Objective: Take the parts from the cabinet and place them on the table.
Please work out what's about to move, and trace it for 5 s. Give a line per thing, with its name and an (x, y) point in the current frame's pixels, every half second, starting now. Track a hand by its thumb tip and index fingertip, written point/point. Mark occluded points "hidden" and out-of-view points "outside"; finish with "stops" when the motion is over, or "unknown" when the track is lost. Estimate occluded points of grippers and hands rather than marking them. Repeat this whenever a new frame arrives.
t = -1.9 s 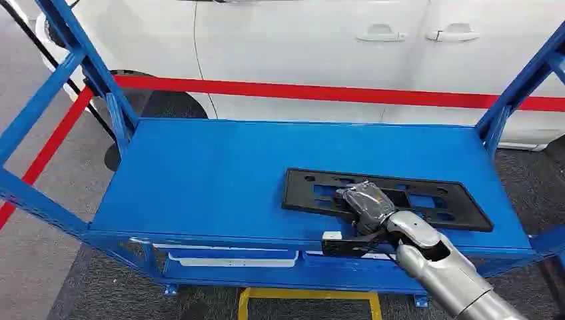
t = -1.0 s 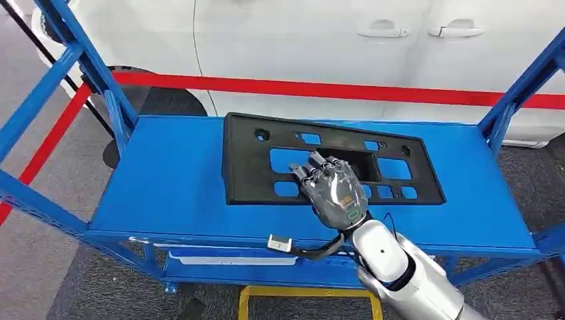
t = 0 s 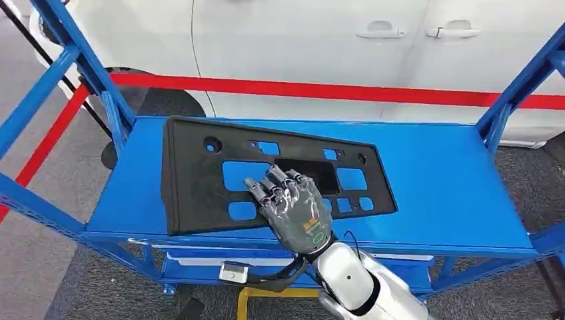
black plastic license plate bracket: (274, 177) (278, 175) (282, 173) (286, 172) (286, 173) (286, 173) (285, 172) (285, 171) stops
right robot hand: (275, 197)/(246, 180) (277, 195)/(249, 178) (280, 192)/(253, 176) (282, 190)/(255, 174) (282, 191)/(255, 175) (283, 191)/(256, 175) (284, 191)/(257, 175) (285, 189)/(258, 173) (285, 187)/(259, 170) stops

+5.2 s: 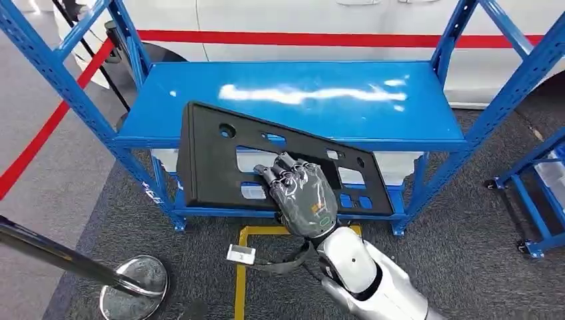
black plastic license plate bracket: (282, 167) (280, 164) (282, 165) (283, 166) (285, 167) (290, 169) (296, 171) (308, 173) (327, 175) (345, 176) (363, 177)
right robot hand: (283, 185)/(256, 167) (282, 185)/(254, 167) (283, 185)/(258, 167) (285, 186)/(262, 168) (287, 187)/(266, 168) (292, 189)/(272, 171) (298, 190)/(281, 173) (309, 193)/(296, 174) (327, 198)/(318, 178) (346, 203)/(342, 184) (366, 209)/(366, 190)

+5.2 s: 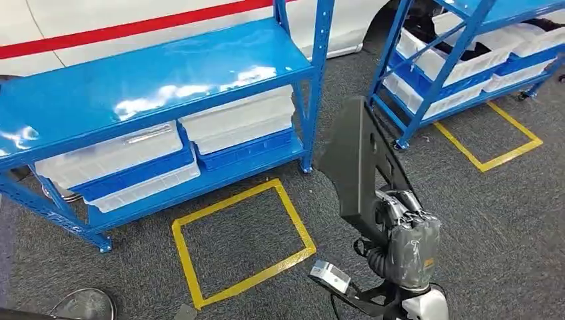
black plastic license plate bracket: (371, 178) (436, 196) (480, 205) (495, 212) (506, 221) (517, 248) (524, 260) (527, 262) (529, 263) stops
right robot hand: (373, 211)/(375, 193) (421, 230)/(447, 212) (453, 227)/(478, 217) (459, 231)/(471, 221) (463, 242)/(471, 230) (476, 262)/(491, 242) (484, 271)/(504, 249) (487, 272)/(507, 250) (489, 272)/(508, 251) (491, 274)/(511, 253) (493, 278)/(513, 256)

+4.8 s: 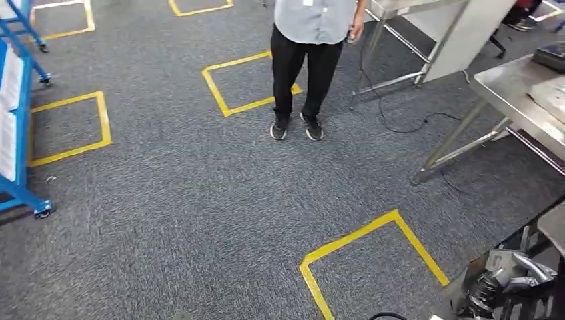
black plastic license plate bracket: (531, 267) (530, 267) (529, 267) (528, 268) (526, 265) (527, 264) (514, 244) (510, 238) stops
right robot hand: (493, 278)/(514, 256) (491, 278)/(512, 256) (490, 278)/(511, 255) (490, 277)/(511, 255) (491, 278)/(511, 255) (493, 273)/(510, 253) (477, 266)/(489, 244) (472, 264)/(483, 243) stops

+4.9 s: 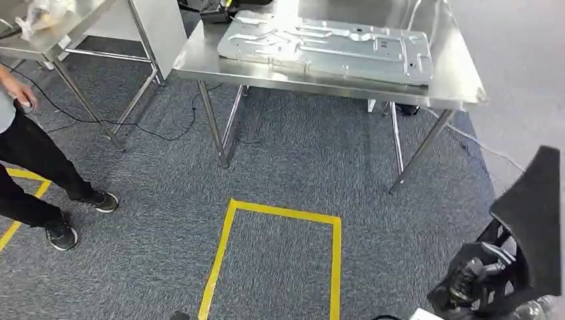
black plastic license plate bracket: (510, 240) (512, 240) (512, 236) (487, 230) (473, 228) (472, 227) (474, 226) (472, 224) (469, 220) (471, 225) (465, 222)
right robot hand: (474, 263)/(484, 243) (476, 263)/(485, 244) (474, 261)/(484, 240) (456, 257)/(464, 237) (446, 255)/(454, 235) (446, 253)/(454, 234) (447, 251)/(453, 232) (444, 248)/(451, 229) (442, 245)/(448, 225) (439, 248)/(446, 227) (437, 248)/(445, 227)

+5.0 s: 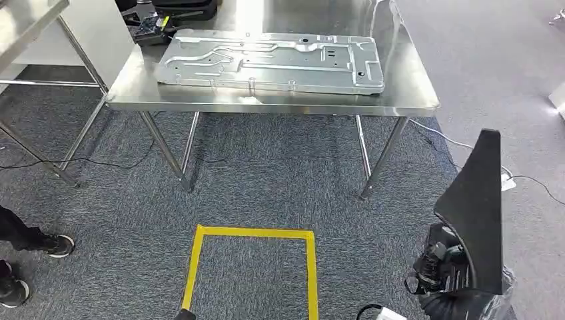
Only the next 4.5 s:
black plastic license plate bracket: (465, 222) (464, 221) (463, 220) (461, 219) (456, 217) (463, 218) (475, 221) (490, 218) (515, 205) (535, 188)
right robot hand: (437, 248)/(445, 227) (436, 247)/(443, 227) (434, 246)/(442, 226) (434, 244)/(440, 225) (431, 241)/(437, 222) (433, 243)/(439, 223) (444, 242)/(452, 223) (452, 239)/(461, 218) (468, 227)/(479, 205) (494, 208)/(509, 187)

